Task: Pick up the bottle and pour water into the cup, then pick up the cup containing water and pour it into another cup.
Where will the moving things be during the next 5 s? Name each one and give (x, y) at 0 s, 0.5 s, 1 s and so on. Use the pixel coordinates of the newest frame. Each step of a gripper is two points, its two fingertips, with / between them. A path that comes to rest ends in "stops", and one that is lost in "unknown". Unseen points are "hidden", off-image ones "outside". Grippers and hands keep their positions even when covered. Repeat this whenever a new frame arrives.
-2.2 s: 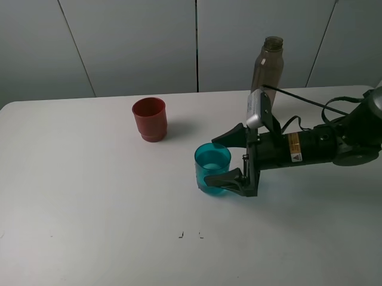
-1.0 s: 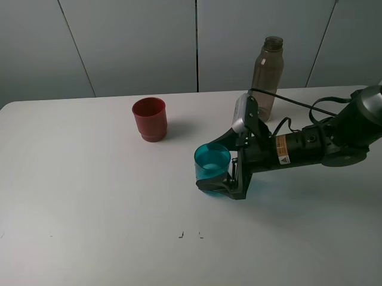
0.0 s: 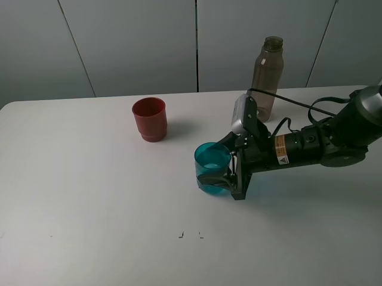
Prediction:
teal translucent cup: (213, 168) (218, 152) (217, 120) (203, 90) (197, 65) (187, 61) (180, 64) (174, 65) (173, 65) (170, 65) (168, 67)
black robot gripper: (198, 178)/(204, 153) (202, 162)/(208, 138) (198, 124)/(207, 107) (183, 90)/(192, 79) (177, 63)/(186, 54) (166, 61)/(176, 51) (160, 70)/(168, 56) (156, 77)/(162, 59) (157, 81)/(160, 60) (155, 82)/(157, 61) (154, 85)/(155, 64)

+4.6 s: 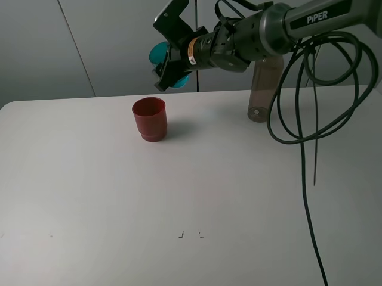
teal translucent cup: (169, 65) (167, 68) (166, 70) (164, 70) (161, 69) (161, 69) (161, 69) (161, 67) stops
black robot gripper: (155, 82)/(156, 61) (153, 86)/(155, 64) (152, 88)/(154, 67) (153, 89)/(153, 65) (154, 88)/(152, 60) (155, 90)/(151, 58) (158, 91)/(151, 57) (159, 90)/(150, 56) (160, 90)/(149, 55) (161, 91)/(148, 55) (161, 92)/(145, 56)

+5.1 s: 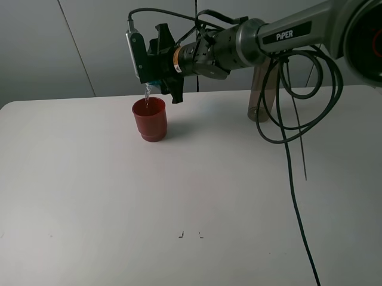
teal translucent cup: (158, 68) (155, 70) (154, 70) (153, 71) (151, 71) (150, 71) (150, 71) (151, 66) (168, 54) (188, 49) (225, 98)
black robot gripper: (161, 92)/(144, 56) (161, 93)/(140, 58) (164, 93)/(138, 60) (166, 92)/(136, 61) (164, 90)/(133, 63) (164, 89)/(131, 65) (164, 88)/(131, 65) (163, 88)/(134, 57) (161, 66)/(153, 44) (164, 50)/(175, 37) (204, 96)/(213, 83)

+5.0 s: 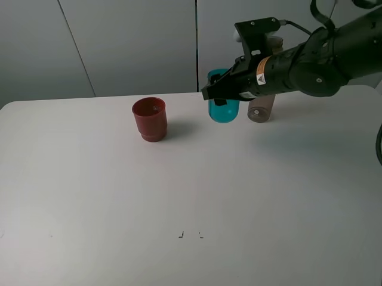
teal translucent cup: (224, 96) (234, 118) (220, 126) (221, 127) stops
black robot gripper: (202, 94)/(213, 81) (216, 119)/(224, 105) (204, 127)/(212, 115) (210, 134)/(219, 122) (217, 141)/(225, 129) (235, 139)/(243, 125) (267, 120)/(275, 104) outside outside outside outside

